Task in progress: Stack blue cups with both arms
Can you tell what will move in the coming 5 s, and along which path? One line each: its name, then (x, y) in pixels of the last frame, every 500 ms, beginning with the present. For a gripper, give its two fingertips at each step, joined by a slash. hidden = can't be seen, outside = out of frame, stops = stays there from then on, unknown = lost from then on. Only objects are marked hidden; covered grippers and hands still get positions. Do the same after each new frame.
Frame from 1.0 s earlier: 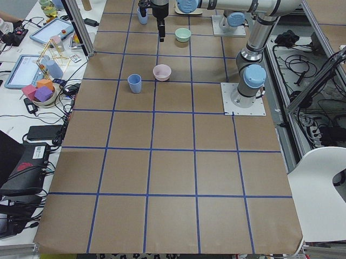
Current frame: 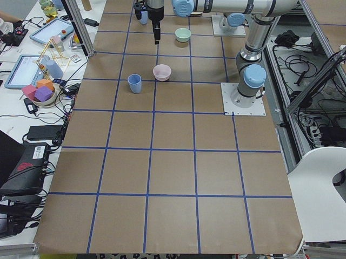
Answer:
blue cup: (135, 84) (135, 84) (135, 84) (135, 84) (135, 77) (136, 70) (138, 62) (141, 56) (145, 49) stops
right gripper: (157, 44)/(157, 42) (146, 58)/(147, 55) (140, 69)/(141, 66) (134, 81)/(134, 77) (134, 75)/(135, 72) (136, 66)/(136, 64) (138, 58)/(138, 56) (141, 52)/(141, 50) (145, 45)/(145, 43) (144, 46)/(144, 43) (149, 42)/(149, 39)

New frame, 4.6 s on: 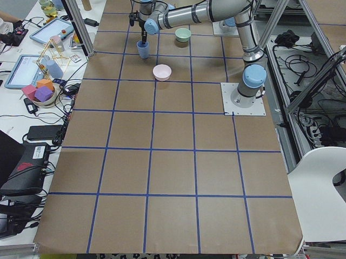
blue cup: hidden hidden (146, 23) (143, 29) (142, 33) (142, 40) (143, 43) stops
right gripper: (144, 46)/(144, 43) (150, 41)/(150, 38) (157, 38)/(157, 35) (162, 41)/(162, 38) stops
left gripper: outside outside (148, 17)/(146, 16) (145, 23)/(143, 22) (145, 28)/(142, 26) (145, 32)/(141, 29) (142, 26)/(137, 21) (138, 18)/(133, 13) outside outside outside

